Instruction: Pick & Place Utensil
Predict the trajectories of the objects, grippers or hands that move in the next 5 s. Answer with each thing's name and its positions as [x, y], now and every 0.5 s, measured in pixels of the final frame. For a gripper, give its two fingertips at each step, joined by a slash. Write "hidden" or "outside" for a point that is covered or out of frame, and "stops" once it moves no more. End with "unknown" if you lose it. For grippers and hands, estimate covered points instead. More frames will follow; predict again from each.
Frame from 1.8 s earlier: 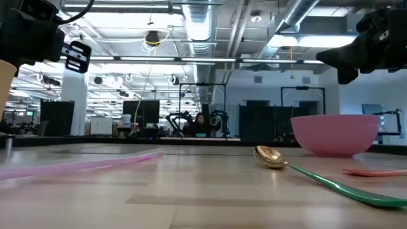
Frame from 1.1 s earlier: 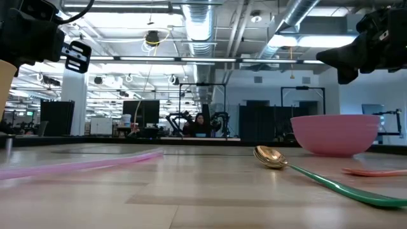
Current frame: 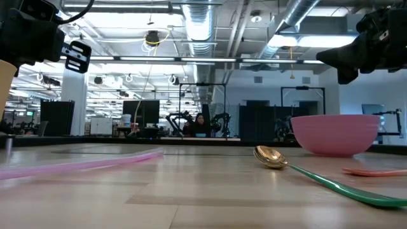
pink bowl: [335, 135] [335, 135] [335, 135] [335, 135] [335, 135] [335, 135] [335, 135] [335, 135] [335, 135] [335, 135] [327, 133]
robot's left gripper: [53, 28]/[51, 27] [53, 28]/[51, 27] [53, 28]/[51, 27] [57, 29]/[56, 28] [67, 17]/[66, 17] [106, 37]/[102, 35] [132, 41]/[127, 34] [151, 42]/[148, 35] [152, 51]/[150, 44] stops
robot's right gripper: [316, 57]/[316, 57] [316, 57]/[316, 57] [316, 57]/[316, 57] [316, 54]/[316, 54] [316, 34]/[316, 34] [312, 42]/[312, 44] [309, 35]/[305, 46] [302, 57]/[299, 68] [308, 105]/[306, 110] [313, 132]/[312, 132] [314, 133]/[314, 133]

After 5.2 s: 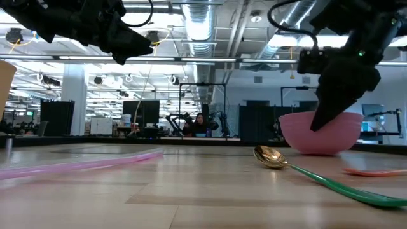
pink bowl: [321, 132] [284, 93] [237, 67] [210, 86] [188, 103] [189, 118] [188, 126] [187, 129] [184, 130] [180, 131] [179, 132]
robot's right gripper: [313, 130]/[313, 130] [276, 83]/[276, 83] [232, 54]/[232, 54] [191, 89]/[191, 89] [180, 100]/[180, 100] [177, 121]/[177, 121] [175, 125]/[176, 125] [174, 134]/[175, 133] [173, 133]/[175, 132] [166, 121]/[169, 121] [163, 103]/[166, 105]

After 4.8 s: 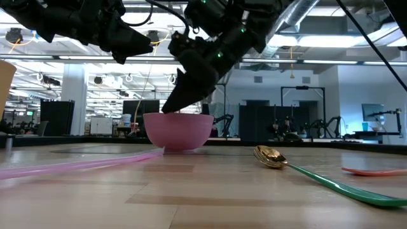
robot's left gripper: [153, 49]/[150, 43] [152, 50]/[150, 43] [152, 49]/[150, 42] [152, 49]/[150, 42] [153, 48]/[150, 41] [153, 48]/[150, 41] [154, 45]/[151, 38] stops
robot's right gripper: [163, 111]/[167, 112] [162, 86]/[165, 89] [184, 72]/[185, 77] [229, 47]/[227, 54] [297, 59]/[288, 70] [398, 85]/[372, 98] outside outside outside outside outside

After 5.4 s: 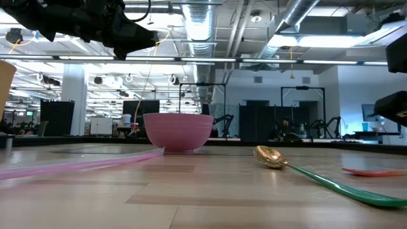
fork with coral handle: [393, 172] [393, 172] [392, 172] [391, 172] [387, 159] [337, 118] [275, 81] [226, 54] [215, 49] stops
robot's left gripper: [155, 43]/[153, 36] [155, 43]/[153, 36] [155, 42]/[154, 35] [155, 41]/[154, 34] [156, 41]/[154, 34] [155, 42]/[154, 35] [155, 41]/[154, 34] [163, 41]/[159, 33] [188, 48]/[186, 41] [210, 47]/[209, 39] [211, 41]/[210, 38]
robot's right gripper: outside outside outside outside outside [343, 116]/[342, 116] [260, 84]/[259, 84] [211, 44]/[211, 44] [211, 49]/[211, 50] stops

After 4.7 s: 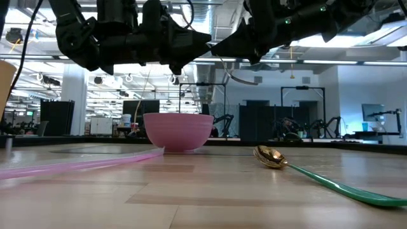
pink bowl: [179, 132] [179, 132] [179, 132] [179, 132] [179, 132] [179, 132] [179, 132] [183, 130] [190, 128] stops
fork with coral handle: [215, 50] [215, 50] [215, 52] [203, 54] [179, 62] [165, 74] [161, 83] [163, 95] [162, 107] [161, 117] [160, 118]
robot's left gripper: [212, 45]/[210, 37] [211, 40]/[211, 39] [210, 44]/[210, 43] [200, 42]/[200, 41] [184, 57]/[184, 56] [170, 71]/[170, 71] [167, 81]/[167, 81] [171, 100]/[171, 100] [170, 104]/[170, 103] [168, 108]/[169, 107] [168, 108]/[170, 106]
robot's right gripper: [211, 51]/[211, 51] [211, 51]/[211, 52] [214, 61]/[215, 64] [216, 68]/[218, 72] [219, 73]/[221, 78] [220, 75]/[222, 80] [200, 85]/[205, 88] [191, 114]/[198, 115] [193, 116]/[199, 116] stops

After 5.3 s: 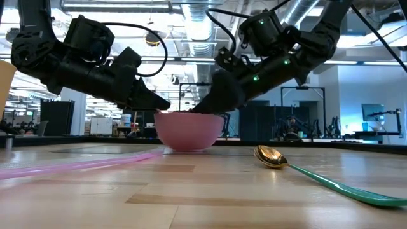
gold spoon with green handle: [327, 179] [327, 179] [327, 179] [327, 179] [327, 179] [324, 178] [319, 177] [323, 168] [291, 139] [259, 110] [234, 87]
robot's left gripper: [168, 107]/[170, 106] [169, 104]/[170, 103] [168, 66]/[169, 62] [167, 52]/[166, 47] [167, 53]/[166, 45] [167, 52]/[165, 45] [167, 52]/[165, 45] [167, 52]/[165, 45] [167, 52]/[165, 45] [167, 52]/[165, 45] [167, 59]/[165, 52]
robot's right gripper: [191, 113]/[197, 113] [188, 103]/[195, 104] [198, 57]/[202, 67] [250, 41]/[239, 67] [323, 134]/[307, 153] [293, 166]/[293, 173] [278, 164]/[286, 168] [284, 174]/[287, 174] [277, 170]/[277, 170] [258, 134]/[258, 133] [214, 93]/[214, 93]

